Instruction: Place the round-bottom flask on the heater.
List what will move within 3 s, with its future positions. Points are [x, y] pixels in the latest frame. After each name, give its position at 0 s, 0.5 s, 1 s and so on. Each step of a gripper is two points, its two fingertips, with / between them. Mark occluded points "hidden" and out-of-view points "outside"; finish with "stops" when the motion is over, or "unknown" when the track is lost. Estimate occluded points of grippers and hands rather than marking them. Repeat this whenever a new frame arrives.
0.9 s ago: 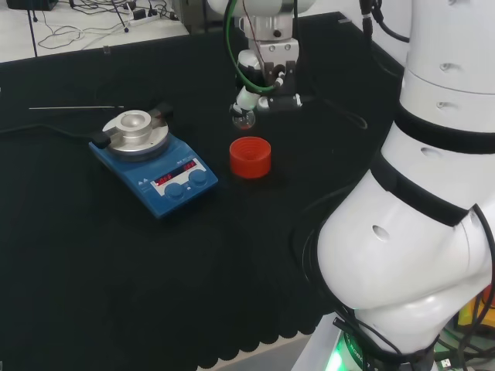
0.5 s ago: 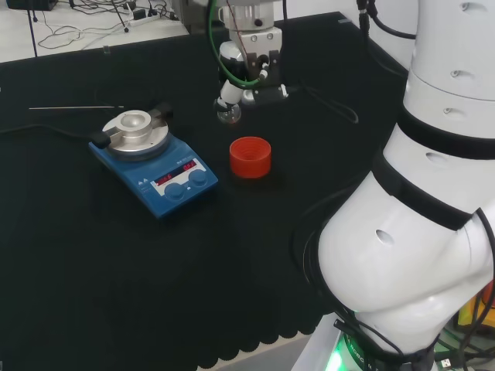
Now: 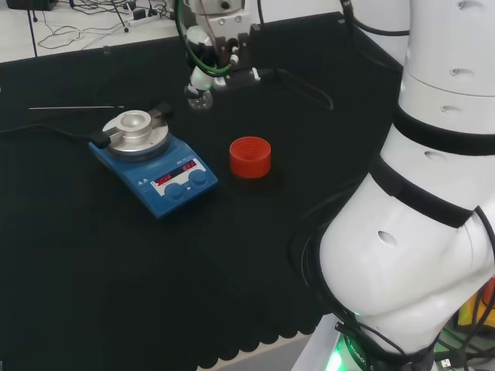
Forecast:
round-bottom glass flask: [200, 92] [178, 96] [155, 100] [132, 104] [133, 105] stops
robot gripper: [213, 78]/[192, 74] [190, 80]/[169, 77] [167, 83]/[146, 80] [145, 85]/[123, 83] stops

